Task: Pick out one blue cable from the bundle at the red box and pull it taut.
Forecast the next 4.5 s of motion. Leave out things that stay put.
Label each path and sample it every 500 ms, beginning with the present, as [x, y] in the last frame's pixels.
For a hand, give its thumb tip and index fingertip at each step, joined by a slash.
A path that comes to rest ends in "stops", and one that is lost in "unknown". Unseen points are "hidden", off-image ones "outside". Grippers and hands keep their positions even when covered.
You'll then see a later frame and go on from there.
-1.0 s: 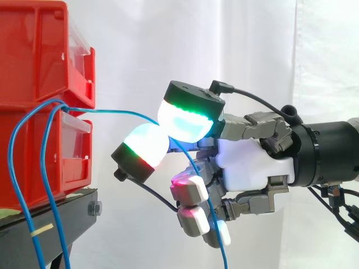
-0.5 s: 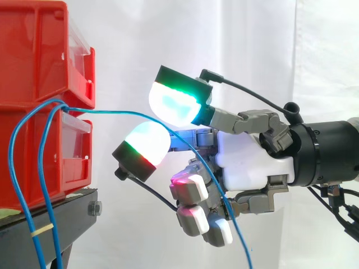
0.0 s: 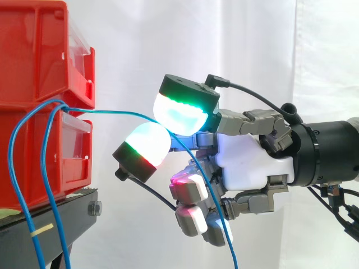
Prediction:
blue cable: [174, 136] [172, 136] [187, 132] [202, 128] [217, 124] [209, 117] [201, 109] [202, 120] stops
blue cable bundle with yellow tie: [34, 177] [33, 177] [46, 180] [59, 184] [73, 188] [91, 188] [94, 188] [99, 189] stops
robot hand with glowing fingertips: [168, 124]/[160, 132] [169, 125]/[160, 132] [188, 124]/[180, 131] [207, 123]/[199, 131] [225, 122]/[219, 130] [230, 121]/[221, 128] [228, 118]/[217, 121] [233, 131]/[222, 133] stops

